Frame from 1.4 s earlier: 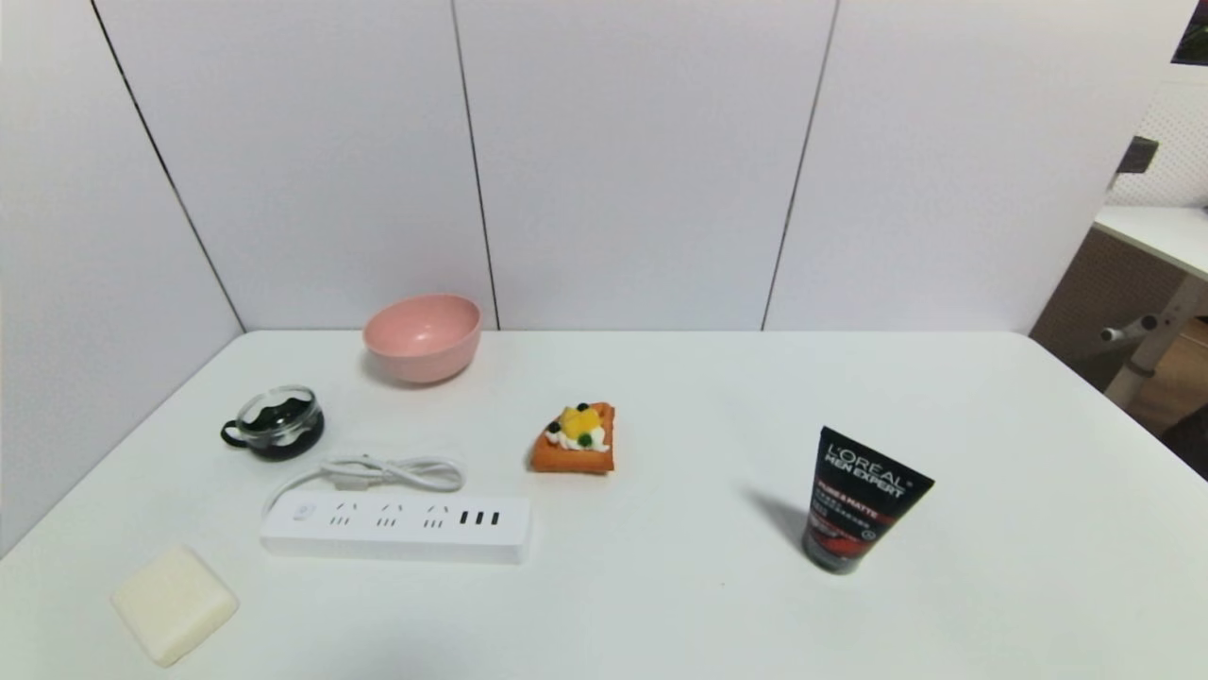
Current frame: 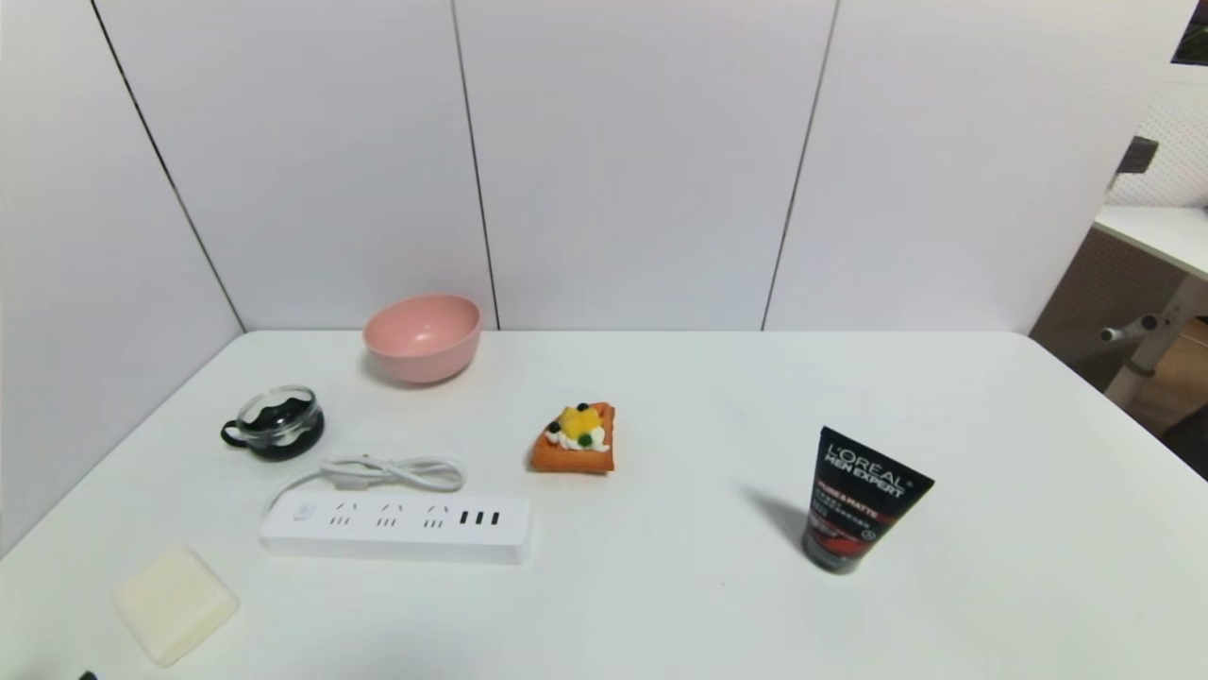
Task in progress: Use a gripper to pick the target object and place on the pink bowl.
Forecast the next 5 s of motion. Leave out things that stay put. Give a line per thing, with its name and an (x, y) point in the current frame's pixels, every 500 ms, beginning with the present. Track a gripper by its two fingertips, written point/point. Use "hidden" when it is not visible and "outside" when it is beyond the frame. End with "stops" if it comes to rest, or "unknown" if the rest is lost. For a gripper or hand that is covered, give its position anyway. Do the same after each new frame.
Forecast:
robot's left gripper: outside/(76, 671) outside/(86, 408) (171, 281)/(271, 327) (348, 328)/(367, 411) (368, 412)/(350, 519) (379, 443)/(362, 543) (394, 469)/(371, 567) (397, 479)/(374, 576) (392, 467)/(368, 567) (403, 473)/(372, 581) (422, 487)/(391, 591)

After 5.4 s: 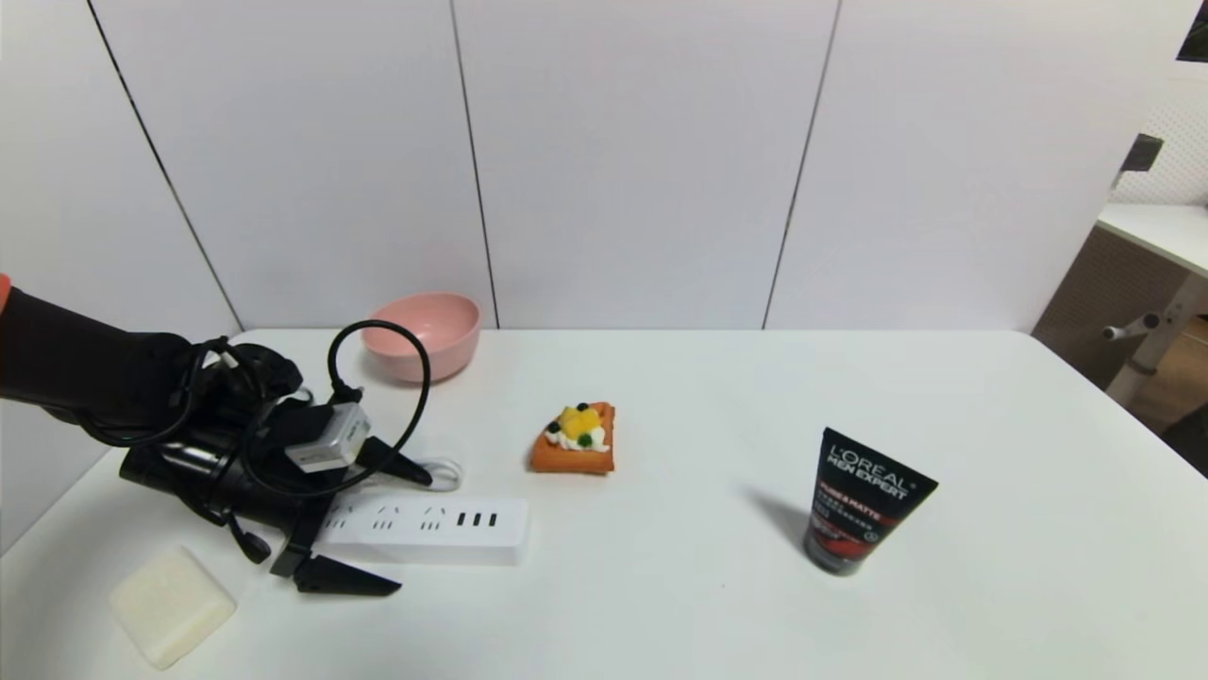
white power strip: (393, 519) (393, 519) (395, 514) (389, 505) (377, 425) (363, 331) (345, 202) (358, 143) (409, 142) (445, 196) (461, 255)
robot's left gripper: (427, 484)/(398, 582) (429, 487)/(400, 581) (423, 501)/(410, 547) (418, 488)/(405, 535) (394, 422)/(383, 472) (378, 294)/(372, 345) (355, 162)/(358, 215) (366, 101)/(378, 154) (418, 109)/(432, 155) (449, 165)/(460, 204) (467, 231)/(476, 264)

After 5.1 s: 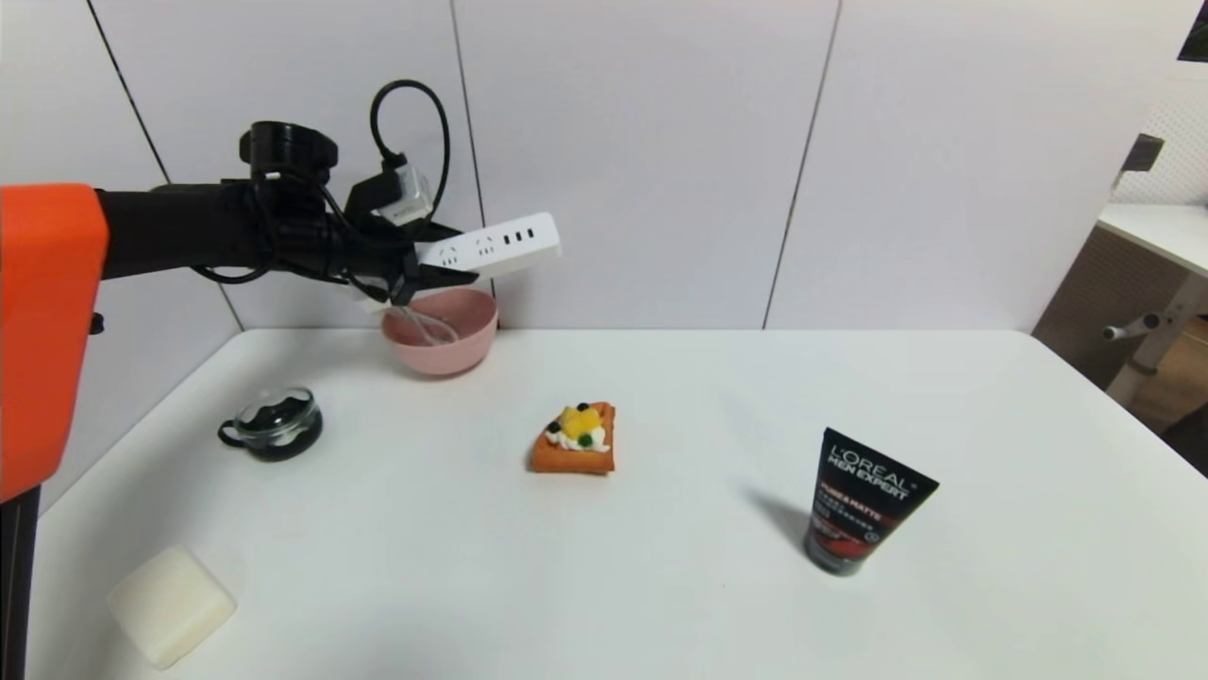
white power strip: (462, 263) (458, 295) (456, 307) stops
robot's left gripper: (470, 241)/(478, 273) (473, 283)/(480, 311) (467, 286)/(476, 317) (461, 267)/(475, 315) (405, 169)/(436, 233) (156, 84)/(271, 122) (60, 373)/(193, 405) outside/(139, 678) outside stops

